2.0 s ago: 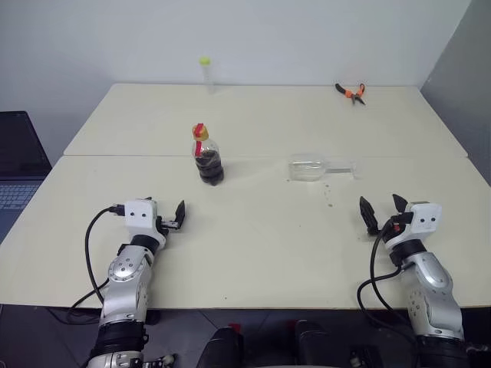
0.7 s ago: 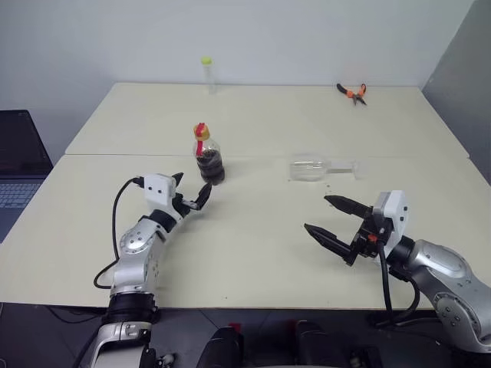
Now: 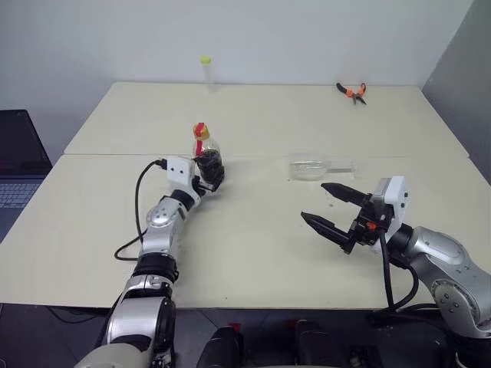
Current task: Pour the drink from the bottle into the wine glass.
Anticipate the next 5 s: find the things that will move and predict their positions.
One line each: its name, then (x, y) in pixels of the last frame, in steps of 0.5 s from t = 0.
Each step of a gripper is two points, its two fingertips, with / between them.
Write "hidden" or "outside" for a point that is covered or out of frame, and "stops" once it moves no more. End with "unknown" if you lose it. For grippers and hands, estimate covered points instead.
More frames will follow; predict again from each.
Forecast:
plastic bottle of dark drink: (208, 156) (209, 155) (207, 154) (215, 148) (239, 146) (266, 153) (288, 169) (297, 184) (299, 193) (299, 196) (299, 199)
yellow bottle cap with red tape: (201, 130) (202, 129) (198, 129) (205, 123) (229, 120) (261, 126) (285, 143) (299, 158) (304, 167) (305, 170) (305, 173)
left gripper: (196, 159)/(222, 169) (201, 153)/(232, 161) (201, 153)/(223, 157) (208, 146)/(229, 151) (236, 144)/(255, 153) (270, 152)/(285, 163) (292, 169)/(305, 182) (304, 183)/(313, 197) (306, 191)/(315, 206) (307, 193)/(315, 208) (307, 196)/(314, 210)
right gripper: (301, 212)/(321, 185) (295, 212)/(314, 184) (293, 212)/(312, 184) (292, 220)/(311, 190) (299, 220)/(320, 193) (309, 217)/(332, 192) (331, 224)/(354, 197) (312, 181)/(339, 155) (298, 182)/(322, 156) (293, 179)/(313, 158) (293, 178)/(309, 164)

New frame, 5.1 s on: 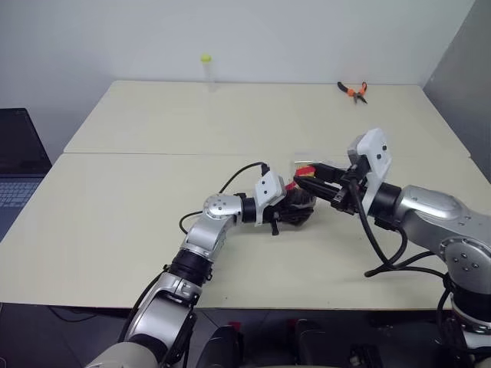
plastic bottle of dark drink: (299, 199) (298, 220) (301, 219) (302, 215) (303, 212) (303, 219) (303, 222) (300, 215) stops
yellow bottle cap with red tape: (305, 174) (305, 193) (307, 193) (308, 191) (308, 188) (313, 196) (313, 198) (310, 191) stops
left gripper: (307, 196)/(314, 211) (310, 215)/(314, 231) (312, 213)/(317, 229) (313, 210)/(318, 225) (315, 206)/(319, 222) (314, 215)/(317, 231) (313, 218)/(315, 234) (311, 211)/(314, 226) (311, 207)/(314, 222) stops
right gripper: (293, 178)/(309, 165) (298, 202)/(302, 184) (298, 199)/(308, 182) (297, 193)/(313, 177) (295, 186)/(318, 172) (302, 200)/(309, 186) (306, 209)/(309, 186) (300, 197)/(318, 168) (294, 186)/(326, 160) (304, 194)/(334, 166) (310, 201)/(338, 170)

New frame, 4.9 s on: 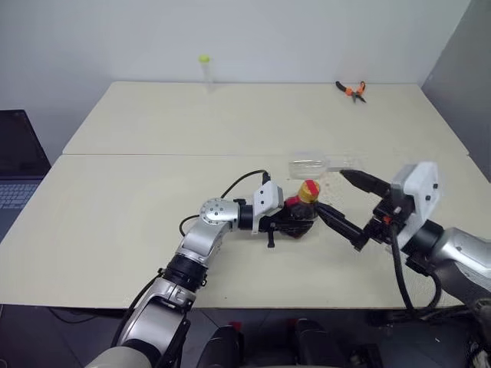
plastic bottle of dark drink: (300, 212) (300, 211) (300, 211) (300, 211) (300, 212) (300, 212) (299, 212) (302, 213) (303, 213) (282, 190) (226, 163)
yellow bottle cap with red tape: (310, 189) (311, 188) (312, 188) (311, 187) (311, 187) (318, 172) (371, 202) (380, 228) (378, 231) (376, 229) hidden
left gripper: (311, 207)/(314, 222) (311, 206)/(314, 222) (311, 206)/(314, 222) (311, 207)/(314, 222) (311, 207)/(314, 222) (310, 208)/(313, 223) (309, 207)/(312, 222) (312, 209)/(316, 225) (313, 209)/(317, 225) (287, 186)/(297, 199) (216, 156)/(237, 163)
right gripper: (312, 202)/(340, 171) (301, 193)/(332, 167) (302, 194)/(330, 171) (300, 192)/(323, 175) (297, 190)/(317, 178) (304, 172)/(323, 166) (357, 200)/(377, 195) (369, 225)/(387, 224) (353, 228)/(384, 224) (355, 225)/(387, 212) (282, 203)/(305, 174)

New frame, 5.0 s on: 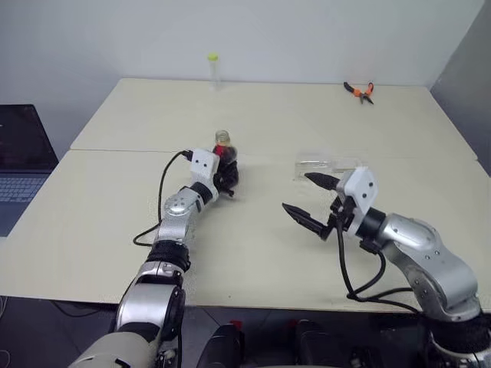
plastic bottle of dark drink: (226, 163) (215, 155) (211, 156) (210, 156) (209, 156) stops
clear wine glass: (321, 167) (321, 167) (321, 167) (321, 167) (320, 167) (319, 167) (318, 166) (320, 161) (311, 153) (297, 161) (294, 163)
left gripper: (216, 156)/(237, 163) (205, 152)/(226, 156) (202, 156)/(233, 163) (195, 176)/(224, 183) (209, 182)/(235, 195) (230, 180)/(253, 198) (252, 177)/(271, 202) (246, 175)/(266, 199) (236, 182)/(255, 207) (225, 181)/(245, 207) (218, 179)/(238, 206)
right gripper: (282, 203)/(305, 174) (272, 203)/(293, 174) (272, 204)/(293, 176) (286, 218)/(308, 191) (305, 210)/(323, 185) (321, 189)/(332, 165) (338, 168)/(341, 146) (341, 164)/(345, 151) (304, 171)/(313, 169) (285, 179)/(295, 179) (280, 182)/(297, 178)

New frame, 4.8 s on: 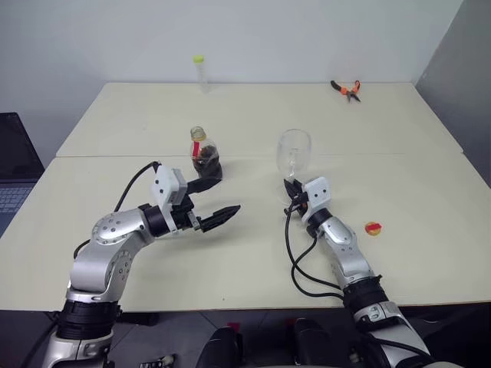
plastic bottle of dark drink: (206, 156) (206, 156) (206, 156) (206, 156) (206, 156) (209, 156) (213, 156) (213, 156) (217, 149) (232, 132) (248, 122)
clear wine glass: (293, 163) (295, 163) (296, 163) (298, 163) (299, 163) stops
left gripper: (222, 179)/(241, 205) (212, 179)/(232, 206) (208, 169)/(230, 197) (204, 159)/(228, 189) (204, 153)/(229, 184) (205, 169)/(231, 193) (190, 170)/(218, 184) (202, 157)/(230, 168) (215, 143)/(241, 153) (229, 128)/(250, 137) (243, 120)/(259, 129)
right gripper: (284, 179)/(294, 179) (275, 185)/(301, 176) (278, 191)/(303, 180) (281, 197)/(306, 184) (287, 207)/(310, 192) (292, 217)/(313, 190) (291, 226)/(308, 193) (291, 222)/(308, 188) (290, 213)/(310, 181) (289, 200)/(314, 172) (288, 185)/(319, 161)

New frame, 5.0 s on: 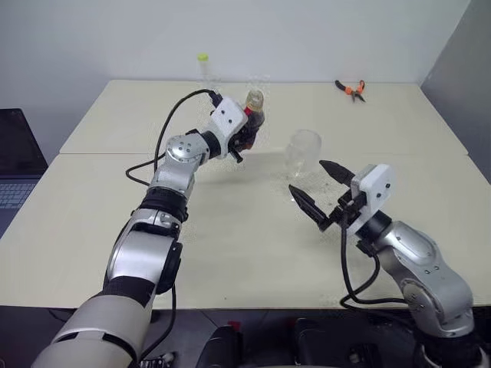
plastic bottle of dark drink: (248, 122) (257, 120) (267, 118) (274, 117) (275, 113) (277, 111) (276, 102) (277, 99) (275, 100) stops
left gripper: (243, 120)/(259, 129) (257, 113)/(267, 126) (271, 107)/(275, 123) (280, 103)/(280, 121) (280, 101)/(278, 118) (282, 98)/(278, 116) (280, 90)/(275, 107) (282, 87)/(277, 104) (279, 88)/(275, 106) (276, 87)/(272, 106) (275, 87)/(271, 106)
right gripper: (288, 185)/(319, 161) (289, 177)/(321, 157) (290, 169)/(323, 152) (288, 164)/(323, 149) (288, 166)/(322, 152) (289, 163)/(323, 149) (295, 170)/(330, 158) (296, 172)/(331, 159) (295, 169)/(329, 156) (294, 171)/(327, 156) (292, 173)/(325, 159)

